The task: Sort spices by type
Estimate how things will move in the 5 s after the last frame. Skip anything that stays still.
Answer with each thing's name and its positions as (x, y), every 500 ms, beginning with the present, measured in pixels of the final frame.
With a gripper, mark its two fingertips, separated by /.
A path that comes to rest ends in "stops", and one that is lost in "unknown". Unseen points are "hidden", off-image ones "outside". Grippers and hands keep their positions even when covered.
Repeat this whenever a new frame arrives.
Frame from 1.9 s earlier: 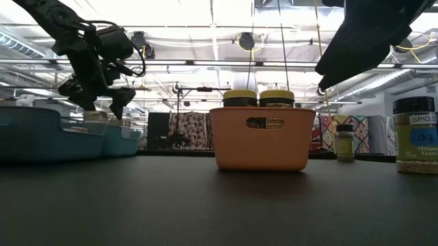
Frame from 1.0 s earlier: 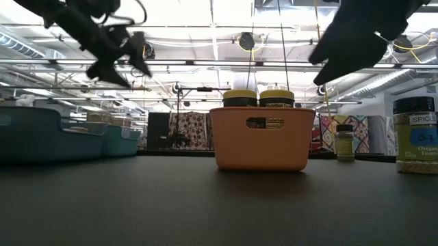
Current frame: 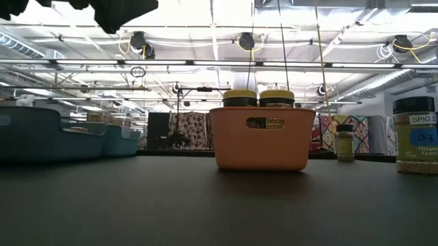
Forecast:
white-labeled spice jar: hidden hidden hidden hidden hidden hidden hidden (210, 71) (201, 118) (211, 129) (218, 136)
left gripper: (158, 5)/(154, 0) (158, 10)/(154, 0) (158, 12)/(154, 0) (158, 12)/(154, 0) (158, 12)/(154, 0) (157, 19)/(155, 4) (155, 34)/(157, 16) (150, 49)/(157, 29) (138, 60)/(149, 48) (138, 62)/(149, 51) (139, 63)/(149, 53)
right gripper: outside outside outside outside outside outside outside (220, 70)/(207, 62) (211, 111)/(200, 110) (220, 119)/(212, 118) (227, 124)/(220, 123)

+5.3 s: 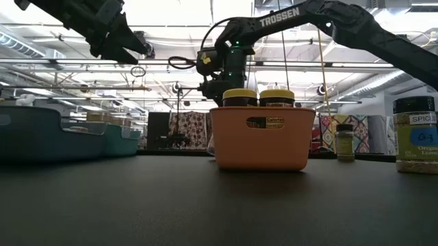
left gripper: (139, 63)/(149, 53) (139, 63)/(150, 51) (140, 62)/(151, 50) (140, 62)/(151, 50) (140, 61)/(151, 50) (161, 79)/(170, 71) (189, 97)/(199, 91) (207, 108)/(220, 101) (208, 111)/(222, 104) (209, 115)/(223, 108) (210, 121)/(225, 114)
right gripper: (228, 124)/(221, 123) (227, 123)/(220, 122) (225, 122)/(218, 121) (222, 120)/(213, 118) (208, 109)/(201, 107) (235, 87)/(229, 81) (268, 70)/(266, 57) (286, 62)/(289, 44) (288, 60)/(293, 40) (284, 48)/(290, 26) (284, 44)/(289, 22)

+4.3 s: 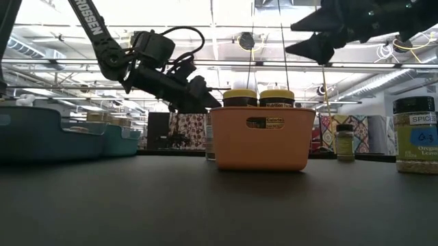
white-labeled spice jar: (216, 137) (216, 137) (216, 137) (215, 137) (215, 136) (214, 136) (182, 85) (147, 93) (133, 108) (125, 121) (118, 131)
left gripper: (209, 113)/(222, 106) (209, 119)/(224, 112) (210, 125)/(227, 118) (211, 129)/(229, 123) (210, 126)/(226, 120) (209, 122)/(223, 118) (173, 70)/(191, 72) (138, 80)/(158, 85) (125, 95)/(144, 101) (116, 108)/(136, 114) (110, 116)/(130, 121)
right gripper: (285, 50)/(290, 27) (284, 46)/(290, 23) (283, 42)/(289, 19) (283, 38)/(289, 16) (283, 39)/(289, 17) (283, 40)/(289, 18) (283, 44)/(290, 22) (284, 45)/(290, 24) stops

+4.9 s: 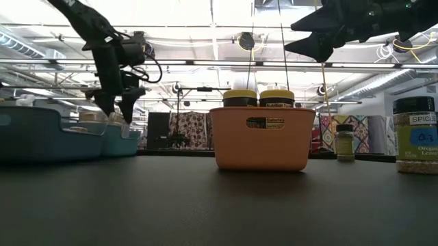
left gripper: (109, 118)/(129, 124) (114, 106)/(133, 110) (119, 94)/(138, 95) (151, 82)/(168, 77) (205, 68)/(215, 54) (253, 51)/(258, 27) (284, 34)/(289, 4) (300, 36)/(309, 7) (316, 39)/(329, 10) (358, 57)/(382, 32) (404, 85)/(432, 67)
right gripper: (284, 48)/(290, 27) (284, 47)/(290, 26) (284, 46)/(290, 24) (285, 49)/(288, 25) (286, 54)/(286, 29) (293, 67)/(291, 41) (308, 78)/(306, 52) (330, 48)/(328, 32) (353, 18)/(350, 12) (366, 0)/(363, 0) outside

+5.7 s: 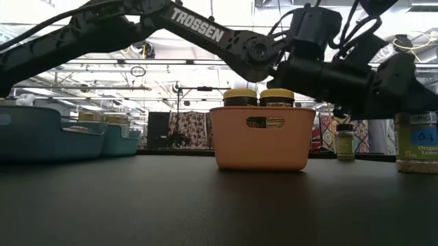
green oregano jar with blue tape: (417, 135) (414, 133) (411, 130) (408, 127) (353, 73) (294, 23) (211, 0) (122, 1) (40, 4) (1, 5) hidden
left gripper: (426, 111)/(437, 104) (422, 109)/(436, 103) (418, 107)/(435, 102) (415, 105)/(433, 100) (354, 50)/(374, 48) (290, 4)/(310, 4) (243, 0)/(264, 0) outside outside outside outside
right gripper: outside outside outside outside outside outside outside outside (320, 6)/(322, 0) (312, 10)/(315, 0) (303, 14)/(306, 0)

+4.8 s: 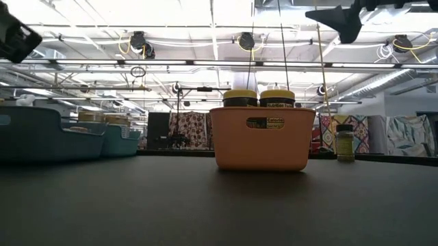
left gripper: outside outside outside outside outside outside outside (169, 33)/(162, 11) (188, 48)/(184, 31) stops
right gripper: (305, 14)/(308, 0) (298, 14)/(302, 0) (297, 15)/(301, 0) (297, 16)/(301, 0) (297, 16)/(301, 0) (306, 35)/(304, 21) (321, 67)/(308, 56) (336, 95)/(313, 89) (350, 112)/(324, 115) (355, 126)/(329, 131) (355, 127)/(329, 131)

